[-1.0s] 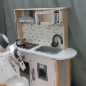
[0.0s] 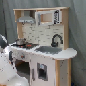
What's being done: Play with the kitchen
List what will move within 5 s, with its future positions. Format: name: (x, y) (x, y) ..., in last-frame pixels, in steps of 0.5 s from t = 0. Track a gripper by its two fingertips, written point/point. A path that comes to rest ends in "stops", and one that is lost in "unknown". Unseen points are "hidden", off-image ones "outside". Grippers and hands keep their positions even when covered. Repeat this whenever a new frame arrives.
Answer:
white toy oven door: (11, 75) (9, 75) (7, 74) (6, 74) (5, 74) (4, 74) (3, 73) (3, 73) (3, 73) (2, 73) (2, 72)
robot gripper: (12, 73)/(11, 71) (10, 72)/(8, 70) (8, 71)/(6, 70) (6, 71)/(4, 70) (4, 71)/(3, 69) (3, 71)/(2, 69) (2, 71)/(1, 69) (2, 71)/(1, 69) (2, 70)/(1, 69) (3, 69)/(1, 69) (4, 68)/(2, 69)

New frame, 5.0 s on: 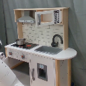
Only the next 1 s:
robot gripper: (4, 68)/(2, 69) (5, 66)/(3, 67) (6, 64)/(4, 66)

